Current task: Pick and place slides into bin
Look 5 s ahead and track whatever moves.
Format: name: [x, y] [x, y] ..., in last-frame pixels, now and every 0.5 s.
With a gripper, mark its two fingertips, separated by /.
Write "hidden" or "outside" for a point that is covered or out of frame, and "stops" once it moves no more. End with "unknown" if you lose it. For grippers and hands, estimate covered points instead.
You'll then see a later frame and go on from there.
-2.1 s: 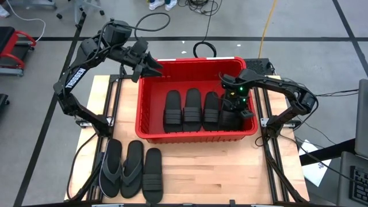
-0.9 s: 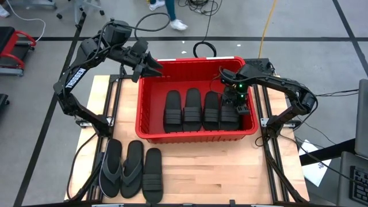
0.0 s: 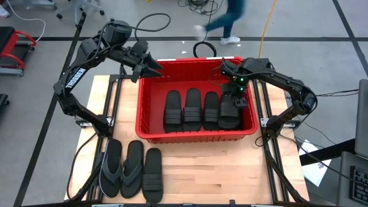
robot's left gripper: [162, 68]/[161, 74] [162, 68]/[161, 74] [162, 67]/[161, 73] [164, 71]/[163, 79] [170, 79]/[170, 88] [160, 111]/[160, 112] [151, 157]/[151, 158] [153, 179]/[152, 181] [144, 176]/[144, 184] [146, 171]/[145, 180] [148, 171]/[147, 180]
robot's right gripper: [234, 105]/[232, 98] [213, 99]/[213, 99] [221, 115]/[221, 115] [218, 107]/[218, 106] [222, 94]/[222, 94] [217, 94]/[217, 94] [226, 114]/[226, 114] [226, 124]/[226, 124] [228, 128]/[228, 128] [226, 127]/[225, 126] [225, 126]/[224, 125]

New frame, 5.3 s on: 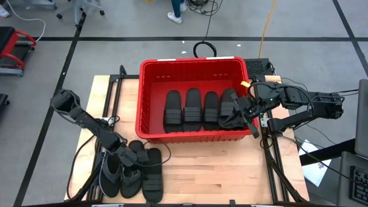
black slide sandal: [153, 175] [153, 176] [153, 163] [151, 136] [168, 110] [182, 103] [187, 104] [189, 106] [192, 108] [194, 110] [202, 101]
robot's left gripper: [149, 172]/[147, 181] [149, 179]/[148, 182] [149, 195]/[149, 195] [145, 161]/[145, 161] [169, 114]/[169, 114] [180, 116]/[180, 116] [185, 116]/[185, 116] [190, 121]/[190, 121] [189, 118]/[189, 118] [192, 116]/[192, 116] [185, 100]/[184, 109]
robot's right gripper: [225, 125]/[224, 124] [224, 124]/[224, 123] [224, 124]/[224, 123] [223, 121]/[223, 120] [212, 118]/[212, 118] [207, 119]/[205, 110] [199, 114]/[197, 105] [196, 119]/[193, 111] [201, 124]/[197, 118] [201, 121]/[201, 120] [205, 114]/[205, 113]

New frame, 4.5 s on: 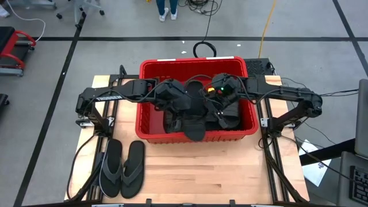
black slide sandal: [194, 110] [202, 100] [205, 101] [210, 117] [231, 98] [227, 93] [219, 98] [211, 102] [209, 105] [212, 106] [214, 107]
robot's left gripper: [192, 115]/[192, 116] [184, 101]/[183, 111] [168, 125]/[168, 127] [145, 123]/[145, 123] [147, 118]/[147, 119] [150, 100]/[151, 101] [153, 101]/[153, 101] [155, 102]/[156, 103] [156, 102]/[156, 103] [156, 103]/[156, 103] [159, 104]/[159, 105]
robot's right gripper: [201, 120]/[201, 120] [206, 113]/[206, 112] [210, 110]/[210, 110] [212, 128]/[212, 128] [232, 109]/[232, 109] [225, 97]/[225, 96] [213, 103]/[213, 102] [210, 106]/[210, 106] [212, 111]/[212, 111] [216, 111]/[216, 111] [219, 112]/[219, 111]

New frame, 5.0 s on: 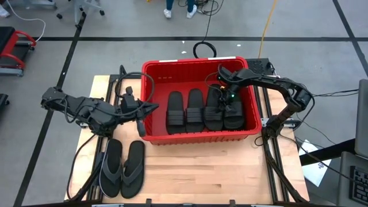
robot's left gripper: [159, 104]/[159, 105] [160, 104]/[160, 105] [160, 105]/[160, 105] [160, 107]/[160, 107] [160, 107]/[160, 107] [160, 107]/[160, 107] [160, 107]/[160, 107] [161, 110]/[161, 111] [154, 135]/[154, 135] [143, 167]/[143, 167] [144, 166]/[144, 166]
robot's right gripper: [219, 112]/[219, 111] [221, 110]/[219, 106] [222, 106]/[220, 99] [215, 94]/[214, 88] [204, 106]/[204, 106] [200, 113]/[200, 113] [212, 115]/[212, 115] [211, 107]/[211, 107] [214, 108]/[214, 108] [224, 132]/[224, 132] [237, 129]/[237, 129]

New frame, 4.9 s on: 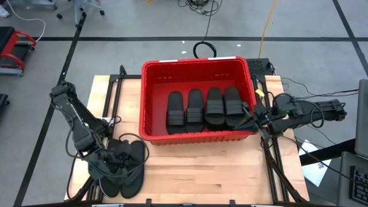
black flip-flop with grey strap: [133, 170] [133, 170] [133, 170] [133, 170] [133, 170] [133, 170] [133, 170] [135, 172] [144, 180] [152, 175] [157, 141]
robot's left gripper: [143, 166]/[143, 166] [161, 130]/[161, 130] [140, 121]/[140, 121] [131, 167]/[131, 167] [133, 168]/[134, 170] [133, 167]/[137, 175] [134, 167]/[138, 174] [139, 174]/[140, 175] [139, 191]/[139, 191] [142, 189]/[142, 189] [152, 143]/[152, 143]

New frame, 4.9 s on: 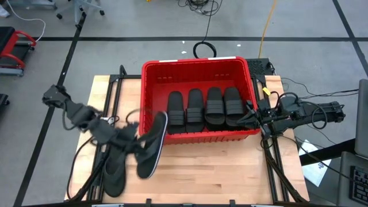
black flip-flop with grey strap: [152, 145] [177, 124] [196, 106] [195, 104] [194, 101] [194, 106] [194, 107] [194, 106] [194, 107] [201, 109] [199, 110]
robot's left gripper: [147, 154]/[147, 154] [174, 116]/[174, 116] [198, 102]/[198, 102] [199, 97]/[199, 97] [200, 99]/[200, 99] [201, 105]/[201, 105] [202, 104]/[202, 104] [201, 106]/[205, 107] [202, 107]/[207, 108] [200, 100]/[206, 102] [198, 104]/[203, 107]
robot's right gripper: [236, 123]/[236, 123] [236, 123]/[236, 123] [236, 124]/[236, 124] [236, 125]/[236, 125] [236, 125]/[236, 125] [235, 126]/[235, 126] [237, 129]/[237, 129] stops

